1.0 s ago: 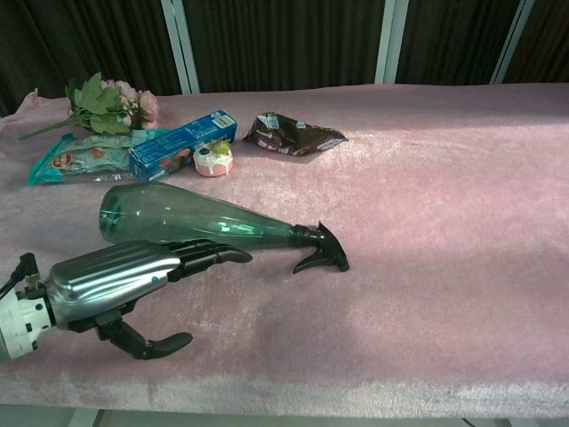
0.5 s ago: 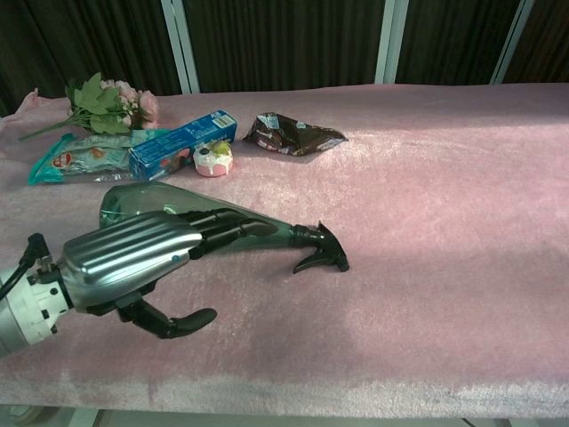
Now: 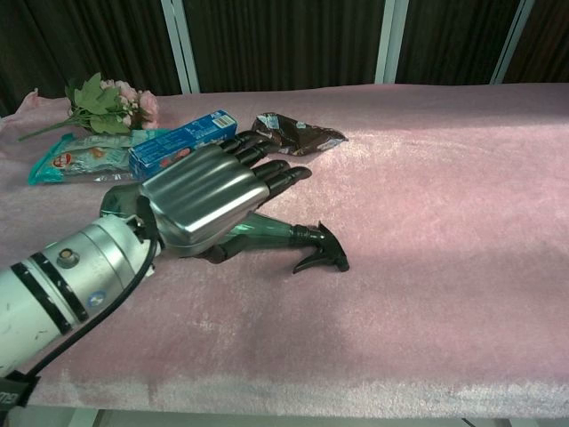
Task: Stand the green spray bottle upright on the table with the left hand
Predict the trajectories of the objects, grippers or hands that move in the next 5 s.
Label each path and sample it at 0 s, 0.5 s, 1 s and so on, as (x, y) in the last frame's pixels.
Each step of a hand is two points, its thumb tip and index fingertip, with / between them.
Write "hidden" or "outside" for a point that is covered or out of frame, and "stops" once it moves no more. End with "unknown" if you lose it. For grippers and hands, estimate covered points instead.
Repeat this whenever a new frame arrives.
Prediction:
green spray bottle: (212, 224) (212, 222) (207, 222) (206, 175) (156, 109) (106, 110) (100, 145) (90, 145) (89, 158) (86, 160) (78, 160)
left robot hand: (246, 238)/(311, 173) (243, 244)/(293, 191) (238, 247)/(272, 210) (235, 201)/(263, 150) (172, 95)/(171, 52) (106, 72)/(93, 30) (95, 117)/(87, 66) (80, 120)/(66, 65) (81, 135)/(68, 82) (77, 138)/(63, 82) (66, 144)/(42, 81)

